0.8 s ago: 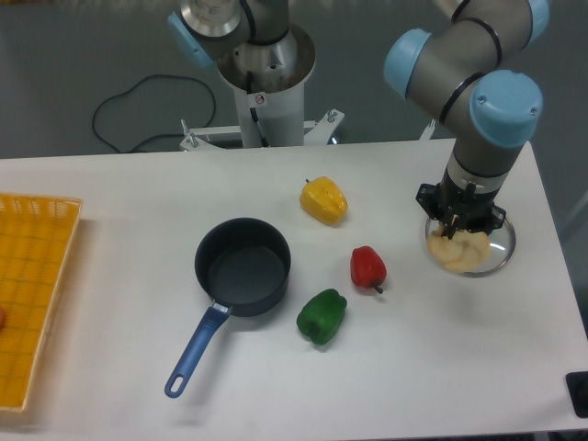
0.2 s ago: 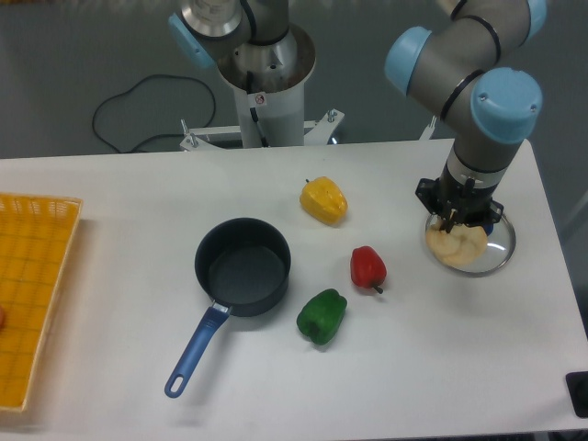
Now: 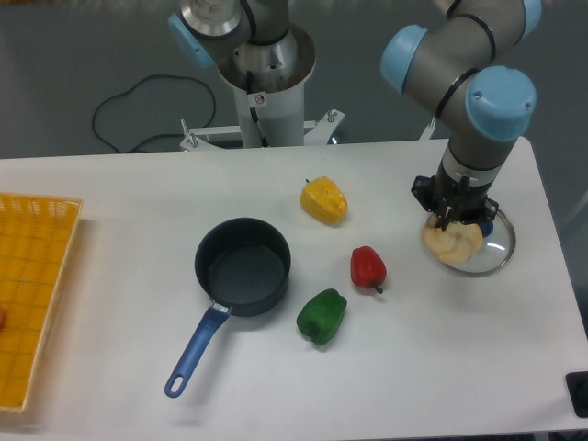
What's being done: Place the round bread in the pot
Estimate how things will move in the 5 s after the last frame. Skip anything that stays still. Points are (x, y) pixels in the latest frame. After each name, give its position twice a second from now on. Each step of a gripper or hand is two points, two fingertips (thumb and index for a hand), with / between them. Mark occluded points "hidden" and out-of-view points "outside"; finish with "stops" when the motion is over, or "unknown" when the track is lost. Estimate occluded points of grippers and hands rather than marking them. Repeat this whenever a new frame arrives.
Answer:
round bread: (452, 242) (431, 227) (383, 223) (327, 232) (285, 243) (260, 256) (253, 265) (258, 268) (261, 270) (265, 274) (247, 274)
gripper: (443, 225)/(443, 225) (424, 210)/(424, 210) (373, 207)/(373, 207) (314, 215)/(314, 215) (266, 226)/(266, 226) (242, 240)/(242, 240) (250, 254)/(223, 246) (259, 256)/(213, 242) (261, 260)/(218, 246) (282, 265)/(237, 253) (302, 267)/(256, 256)

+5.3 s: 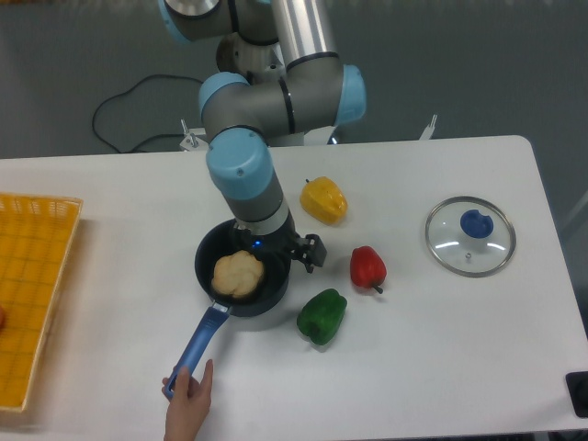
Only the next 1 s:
round bread: (237, 275) (222, 308) (219, 322)
dark pot with blue handle: (237, 279) (222, 312) (217, 327)
human hand: (184, 369)/(210, 361) (184, 419)/(196, 411) outside
gripper: (310, 266)/(263, 255) (347, 275)/(299, 259) (402, 263)/(355, 241)

